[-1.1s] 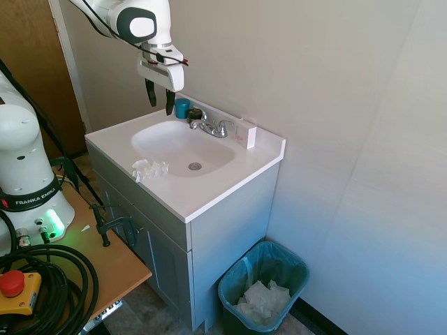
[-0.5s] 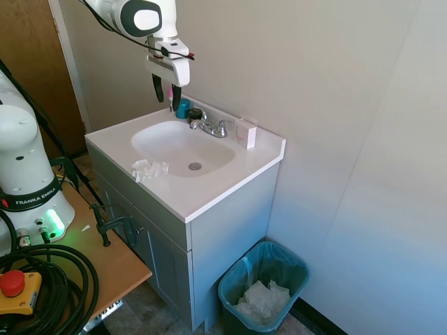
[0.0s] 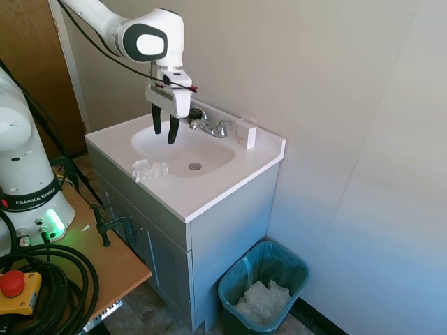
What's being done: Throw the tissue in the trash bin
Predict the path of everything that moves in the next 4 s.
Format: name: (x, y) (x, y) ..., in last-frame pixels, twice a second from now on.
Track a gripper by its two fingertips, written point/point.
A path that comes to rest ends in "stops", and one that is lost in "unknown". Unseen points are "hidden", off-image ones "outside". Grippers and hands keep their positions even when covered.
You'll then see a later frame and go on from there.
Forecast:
crumpled white tissue: (149, 170) (149, 170) (148, 172) (148, 167) (151, 165) (174, 135) (206, 131) (239, 157) (273, 183)
robot gripper: (158, 134)/(170, 144) (151, 156)/(165, 168) (151, 166)/(163, 177) (154, 166)/(161, 173) (159, 163)/(162, 166) (183, 133)/(185, 135) (214, 129)/(216, 131) (247, 155)/(249, 158) (280, 181)/(282, 185)

